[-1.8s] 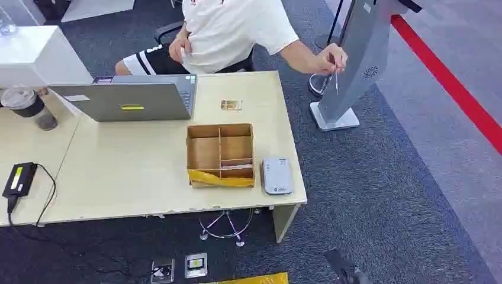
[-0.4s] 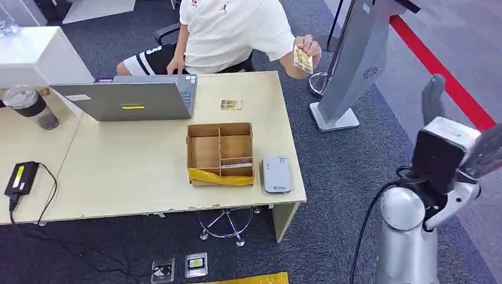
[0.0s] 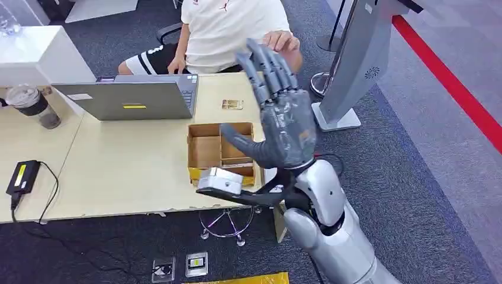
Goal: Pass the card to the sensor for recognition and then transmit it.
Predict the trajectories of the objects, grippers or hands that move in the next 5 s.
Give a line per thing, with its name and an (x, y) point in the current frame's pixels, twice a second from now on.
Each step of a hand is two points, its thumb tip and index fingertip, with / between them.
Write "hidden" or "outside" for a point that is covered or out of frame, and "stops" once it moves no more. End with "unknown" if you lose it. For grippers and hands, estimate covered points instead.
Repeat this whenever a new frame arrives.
yellow printed card: hidden (213, 126) (206, 146) (211, 146) (209, 144) (224, 144) (271, 140) (275, 161) (272, 173) stops
robot hand: (223, 127)/(238, 54) (202, 158)/(191, 101) (202, 163)/(190, 109) (206, 154)/(196, 122) (203, 143)/(201, 135) (221, 139)/(221, 136) (275, 137)/(270, 134) (278, 158)/(274, 155) (273, 172)/(268, 169) (274, 177)/(268, 174) (275, 177)/(270, 173)
human hand on the left: (180, 71)/(169, 75) (179, 71)/(169, 74) (179, 71)/(169, 74) (179, 71)/(169, 74) (179, 71)/(169, 74) (163, 66)/(161, 72) (120, 61)/(104, 67) (115, 60)/(109, 67) (134, 70)/(125, 73) (141, 75)/(131, 76) (146, 75)/(136, 76)
human hand on the right: (265, 49)/(271, 52) (216, 98)/(208, 96) (210, 133)/(200, 136) (210, 143)/(201, 147) (207, 131)/(198, 135) (207, 69)/(204, 74) (184, 56)/(183, 63) (184, 67)/(181, 74) (184, 67)/(180, 74) (184, 63)/(181, 70) (179, 45)/(178, 44)

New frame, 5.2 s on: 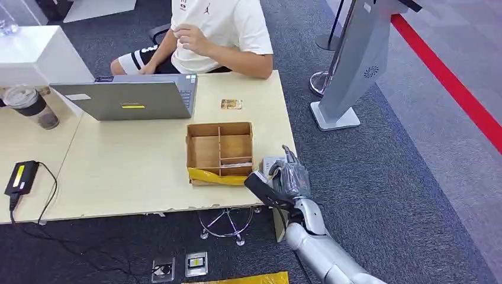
yellow printed card: (274, 176) (279, 130) (284, 85) (256, 84) (254, 97) (253, 98) hidden hidden hidden hidden hidden
robot hand: (275, 177)/(270, 173) (282, 132)/(277, 128) (289, 88)/(284, 84) (264, 86)/(258, 82) (265, 99)/(260, 95) (236, 110)/(239, 75) (198, 143)/(192, 82) (184, 199)/(151, 154) (197, 189)/(176, 144) stops
human hand on the right: (176, 35)/(176, 29) (202, 61)/(205, 64) (228, 87)/(233, 98) (225, 80)/(236, 91) (239, 92)/(246, 105) (217, 73)/(220, 81) (181, 45)/(181, 51) (187, 61)/(187, 67) (184, 58)/(183, 64) stops

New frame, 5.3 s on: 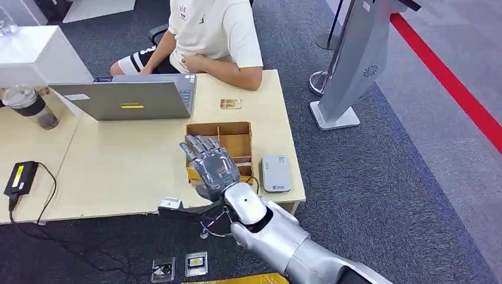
robot hand: (197, 189)/(180, 144) (202, 189)/(186, 144) (207, 189)/(192, 145) (209, 189)/(196, 145) (209, 189)/(196, 145) (209, 189)/(196, 145) (210, 188)/(199, 144) (216, 183)/(210, 138) (220, 179)/(216, 135) (219, 178)/(214, 138) (219, 177)/(214, 142)

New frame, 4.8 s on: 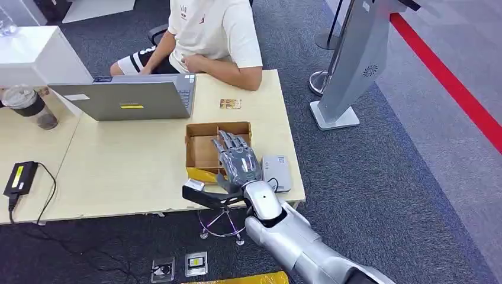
yellow printed card: hidden hidden hidden hidden (236, 165) (235, 163) (231, 151) (218, 105) (226, 89) (239, 91) (241, 82)
robot hand: (218, 177)/(213, 140) (219, 177)/(216, 145) (220, 177)/(218, 151) (224, 176)/(220, 154) (230, 169)/(226, 159) (237, 166)/(234, 157) (232, 155)/(230, 147) (225, 116)/(225, 110) (232, 100)/(231, 91) (247, 99)/(243, 85) (277, 103)/(274, 83)
human hand on the left: (148, 74)/(140, 76) (148, 74)/(140, 76) (148, 74)/(140, 76) (148, 74)/(140, 76) (148, 74)/(140, 76) (147, 74)/(138, 76) (170, 51)/(166, 56) (167, 51)/(162, 56) (165, 55)/(158, 60) (167, 56)/(161, 62) (168, 57)/(162, 62)
human hand on the right: (184, 57)/(183, 63) (184, 57)/(183, 63) (184, 57)/(183, 63) (184, 57)/(183, 63) (184, 57)/(183, 63) (184, 56)/(181, 61) (175, 53)/(171, 59) (181, 44)/(176, 54) (204, 64)/(192, 73) (229, 87)/(212, 94) (235, 75)/(222, 83)

